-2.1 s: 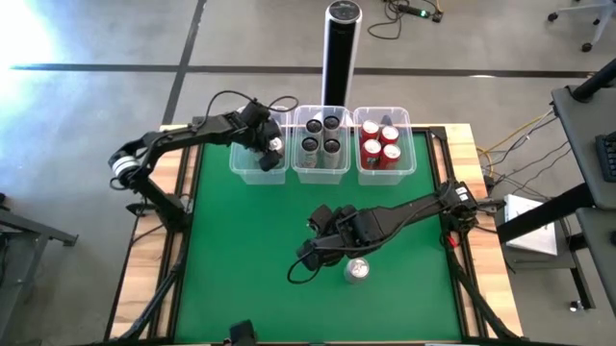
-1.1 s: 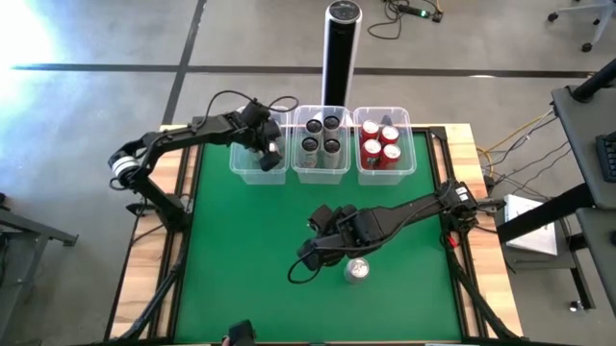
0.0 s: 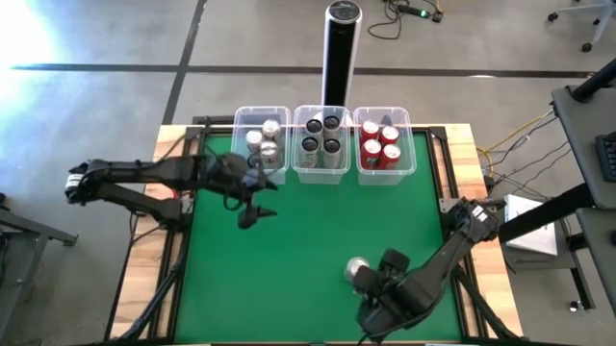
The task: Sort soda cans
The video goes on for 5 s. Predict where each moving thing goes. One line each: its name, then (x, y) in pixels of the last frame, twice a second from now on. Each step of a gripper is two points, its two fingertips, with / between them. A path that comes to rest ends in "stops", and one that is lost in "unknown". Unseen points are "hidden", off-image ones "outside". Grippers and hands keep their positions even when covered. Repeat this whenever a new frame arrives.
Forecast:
silver soda can: (357, 270) (357, 270) (357, 270) (357, 270) (356, 270) (353, 269) (342, 264) (310, 246) (297, 242) stops
left gripper: (277, 213)/(278, 188) (294, 243)/(297, 219) (318, 268)/(322, 244) (336, 283)/(340, 259) (339, 284)/(345, 260) (333, 281)/(337, 256) (319, 272)/(322, 248) (286, 253)/(285, 230) (281, 251)/(280, 228) (285, 252)/(285, 229) (292, 251)/(292, 227)
right gripper: (371, 270)/(353, 291) (377, 275)/(362, 293) (372, 265)/(359, 284) (365, 261)/(352, 279) (361, 261)/(350, 279) (356, 260)/(347, 278) (343, 254)/(338, 273) (308, 236)/(311, 255) (295, 233)/(298, 253) (296, 232)/(299, 254) (301, 229)/(303, 256)

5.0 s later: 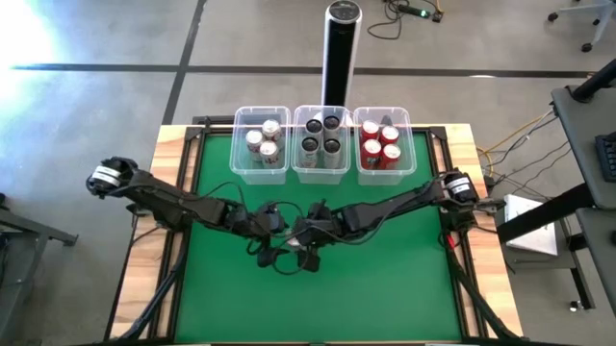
silver soda can: (297, 243) (297, 243) (298, 243) (298, 242) (298, 241) (297, 239) (275, 194) (253, 141) (257, 144) (256, 148) (257, 151)
left gripper: (291, 251)/(291, 227) (300, 254)/(300, 229) (301, 254)/(303, 231) (299, 252)/(300, 232) (298, 251)/(300, 231) (297, 249)/(299, 230) (275, 204)/(277, 185) (257, 151)/(251, 132) (262, 154)/(255, 135) (262, 157)/(253, 138) (263, 159)/(253, 141)
right gripper: (300, 229)/(302, 256) (310, 233)/(313, 261) (318, 239)/(321, 267) (318, 239)/(321, 267) (318, 239)/(322, 267) (318, 238)/(322, 265) (317, 236)/(324, 260) stops

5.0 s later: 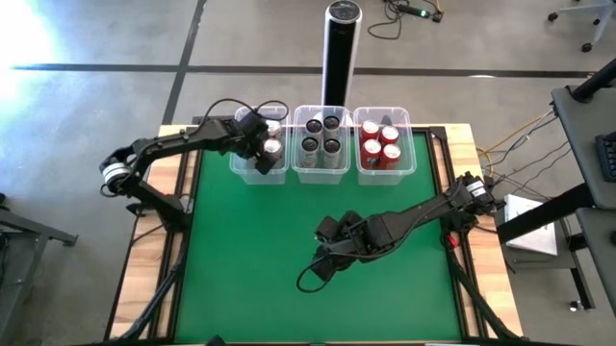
left gripper: (263, 159)/(253, 141) (263, 159)/(252, 143) (264, 160)/(251, 144) (265, 160)/(250, 144) (268, 159)/(247, 144) (271, 149)/(252, 136) (273, 126)/(261, 111) (278, 136)/(270, 119) (298, 134)/(291, 120) (307, 148)/(301, 130) (272, 180)/(270, 155)
right gripper: (314, 235)/(321, 259) (314, 235)/(321, 259) (314, 235)/(321, 259) (314, 235)/(321, 259) (314, 235)/(321, 259) (315, 235)/(321, 259) (317, 182)/(304, 210) (338, 150)/(329, 176) (366, 149)/(357, 175) (383, 152)/(377, 178) (408, 162)/(403, 187)

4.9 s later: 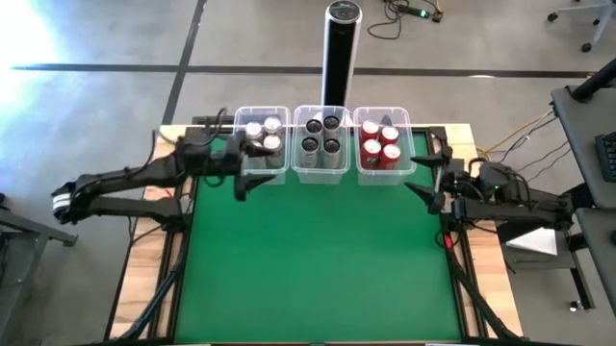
left gripper: (276, 177)/(274, 152) (253, 190)/(253, 169) (249, 201)/(251, 179) (249, 209)/(251, 186) (250, 216)/(253, 192) (245, 220)/(249, 196) (243, 219)/(247, 196) (244, 218)/(247, 195) stops
right gripper: (410, 159)/(404, 183) (399, 176)/(400, 204) (396, 177)/(396, 205) (392, 181)/(392, 209) (388, 188)/(390, 213) (385, 191)/(387, 217) (384, 195)/(385, 216) stops

